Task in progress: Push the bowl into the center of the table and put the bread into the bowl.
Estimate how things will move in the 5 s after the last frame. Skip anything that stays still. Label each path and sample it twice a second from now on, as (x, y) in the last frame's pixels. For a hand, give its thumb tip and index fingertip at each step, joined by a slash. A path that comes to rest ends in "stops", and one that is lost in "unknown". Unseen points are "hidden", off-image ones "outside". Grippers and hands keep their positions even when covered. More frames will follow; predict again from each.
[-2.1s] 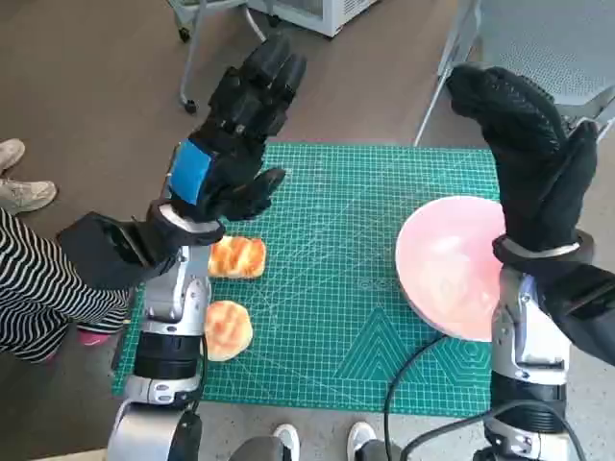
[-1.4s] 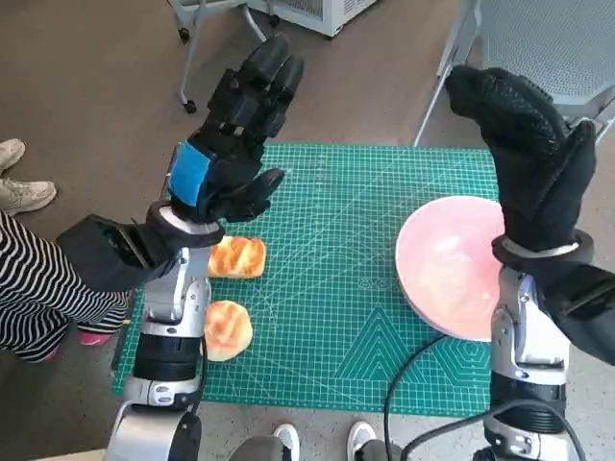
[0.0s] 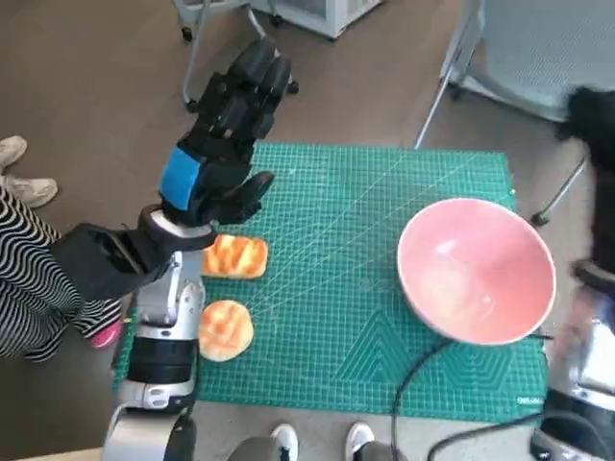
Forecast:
pink bowl: (473, 269) (473, 269) (473, 269) (469, 267) (455, 258) (433, 250) (405, 248) (381, 247) (366, 245) stops
left robot hand: (271, 176)/(266, 40) (270, 176)/(262, 47) (268, 174)/(264, 47) (265, 172)/(257, 44) (260, 171)/(251, 43) (254, 169)/(245, 40) (253, 169)/(242, 38) (251, 169)/(238, 39) (250, 171)/(237, 40) (257, 174)/(248, 44) (272, 179)/(268, 52)
right robot hand: (613, 154)/(572, 94) outside (613, 216)/(613, 192) (612, 214)/(574, 195) (590, 209)/(531, 191) (554, 198)/(499, 182) (525, 185)/(471, 171) (501, 173)/(446, 160) (492, 164)/(436, 151) (516, 149)/(447, 129) (563, 118)/(467, 83)

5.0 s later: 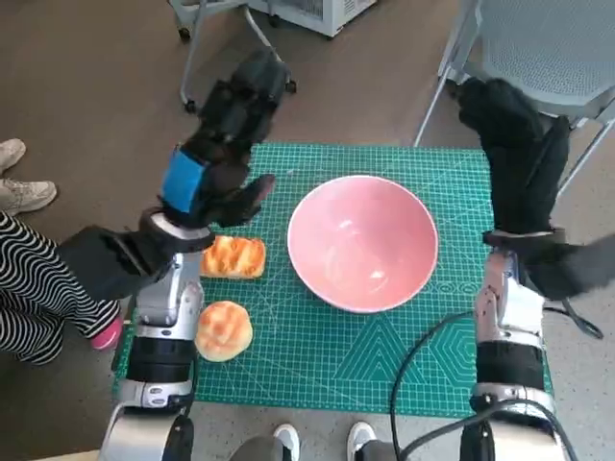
left robot hand: (272, 179)/(268, 52) (293, 182)/(294, 46) (296, 185)/(303, 44) (255, 190)/(269, 52) (187, 199)/(211, 65) (178, 232)/(212, 113) (194, 260)/(233, 161) (212, 277)/(252, 194) (220, 282)/(256, 211) (225, 287)/(258, 226) (228, 283)/(258, 232)
right robot hand: (563, 118)/(467, 83) (558, 120)/(436, 68) (535, 114)/(414, 67) (532, 111)/(413, 67) (533, 114)/(416, 69) (531, 116)/(416, 72) (533, 117)/(418, 73) (538, 116)/(419, 73) (541, 116)/(421, 73) stops

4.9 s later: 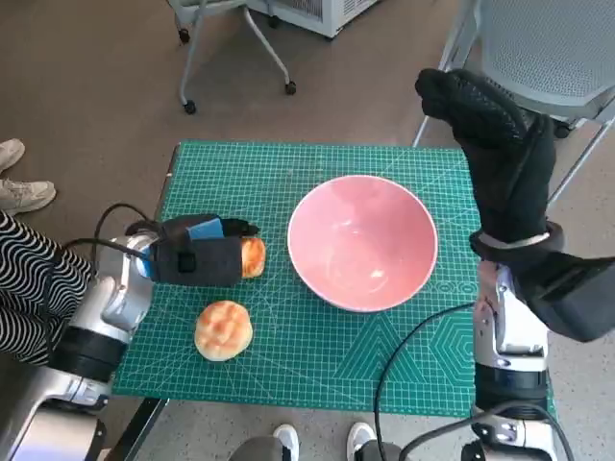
long ridged bread roll: (227, 256) (228, 258) (230, 255) (237, 225) (263, 186) (322, 197) (369, 210) (367, 227) (363, 242) (358, 250) (354, 258)
left robot hand: (228, 283)/(258, 230) (229, 281)/(258, 240) (229, 279)/(258, 238) (237, 249)/(268, 206) (263, 217)/(295, 162) (316, 227)/(357, 177) (357, 239)/(407, 192) (348, 259)/(408, 204) (329, 279)/(397, 214) (269, 293)/(340, 217) (210, 308)/(284, 220)
right robot hand: (545, 118)/(424, 74) (545, 119)/(423, 75) (545, 119)/(423, 75) (549, 120)/(426, 75) (563, 119)/(436, 74) (569, 124)/(442, 77) (575, 128)/(446, 80) (579, 131)/(448, 80) (583, 132)/(450, 80) (584, 130)/(451, 79) (585, 127)/(453, 77)

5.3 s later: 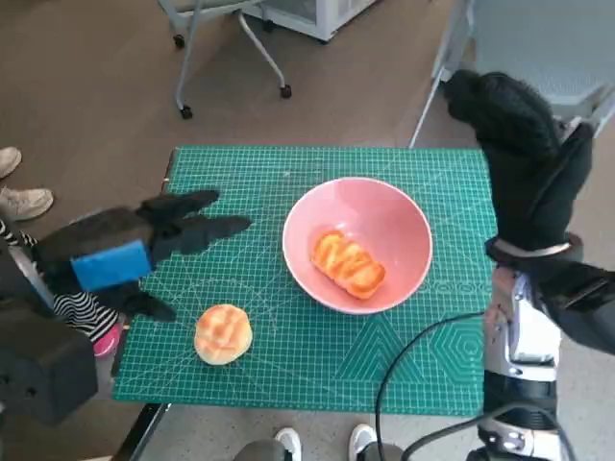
round bread bun: (223, 330) (223, 330) (223, 330) (223, 330) (222, 333) (217, 336) (240, 297) (283, 231) (327, 164) (351, 189) (370, 215)
left robot hand: (174, 317)/(250, 222) (173, 343)/(247, 251) (191, 360)/(260, 276) (207, 368)/(269, 294) (214, 366)/(269, 314) (215, 362)/(252, 332) (240, 325)/(273, 302) (283, 264)/(322, 240) (327, 204)/(371, 179) (345, 221)/(392, 201) (358, 240)/(413, 216)
right robot hand: (586, 126)/(454, 76) (578, 127)/(446, 78) (579, 127)/(446, 80) (581, 127)/(447, 80) (584, 126)/(448, 79) (585, 125)/(449, 79) (590, 125)/(453, 78) (598, 126)/(461, 78) (605, 127)/(468, 77) (611, 133)/(479, 75) (613, 138)/(489, 74)

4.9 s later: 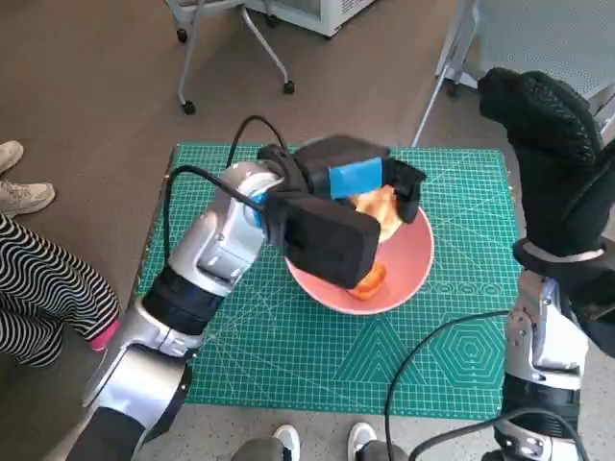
round bread bun: (371, 209) (368, 239) (373, 235) (378, 230) (381, 227) stops
left robot hand: (360, 235)/(409, 219) (351, 256)/(430, 203) (339, 224)/(394, 134) (327, 191)/(358, 65) (315, 166)/(326, 11) (302, 170)/(309, 19) (305, 174)/(314, 27) (310, 179)/(321, 37) (312, 180)/(322, 39) stops
right robot hand: (613, 138)/(488, 74) (613, 138)/(491, 72) (612, 127)/(481, 64) (609, 116)/(470, 57) (605, 106)/(461, 51) (598, 106)/(457, 52) (599, 105)/(458, 50) (600, 107)/(459, 51) (598, 108)/(460, 53) (596, 109)/(461, 55) (592, 110)/(460, 58)

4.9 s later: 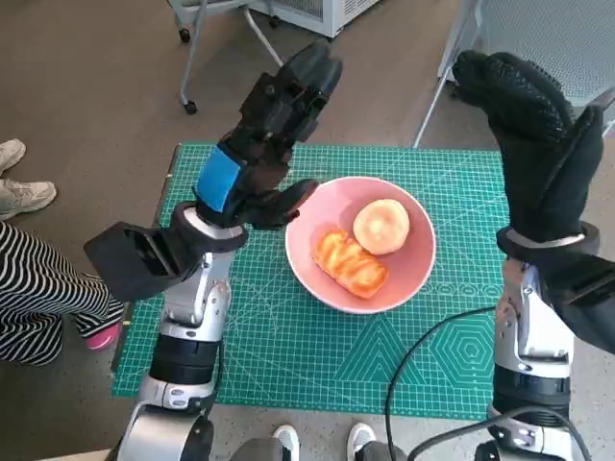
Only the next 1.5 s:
left robot hand: (315, 182)/(324, 42) (309, 182)/(314, 45) (303, 182)/(304, 48) (300, 182)/(298, 50)
right robot hand: (595, 109)/(461, 57) (582, 111)/(453, 61) (570, 112)/(445, 66) (562, 113)/(440, 69)

